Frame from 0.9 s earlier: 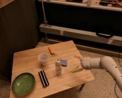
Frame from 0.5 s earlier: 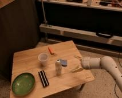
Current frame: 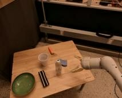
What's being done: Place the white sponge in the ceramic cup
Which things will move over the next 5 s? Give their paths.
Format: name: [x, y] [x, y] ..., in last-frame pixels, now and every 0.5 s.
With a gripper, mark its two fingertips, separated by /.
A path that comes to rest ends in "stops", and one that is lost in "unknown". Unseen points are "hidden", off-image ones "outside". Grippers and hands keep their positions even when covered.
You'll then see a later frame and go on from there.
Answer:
robot's right gripper: [74, 57]/[72, 71] [74, 57]/[72, 71] [74, 57]/[72, 71] [75, 56]/[72, 70] [76, 50]/[75, 63] [71, 51]/[72, 63] [69, 53]/[70, 64] [67, 55]/[68, 66] [64, 57]/[66, 68] [64, 61]/[65, 66] [64, 61]/[65, 64]

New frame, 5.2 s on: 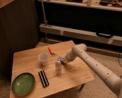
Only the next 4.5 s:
blue-grey sponge: [61, 60] [62, 52] [58, 46] [50, 49] [46, 54] [45, 55] [45, 55] [44, 56] [44, 57] [43, 57]
robot's right gripper: [65, 59]/[65, 62] [66, 50]/[66, 53] [60, 46]/[60, 49] [55, 49]/[56, 53] [51, 52]/[53, 55] [51, 52]/[52, 55] [50, 52]/[52, 55] [49, 53]/[51, 56] [46, 51]/[53, 59] [45, 51]/[52, 60]

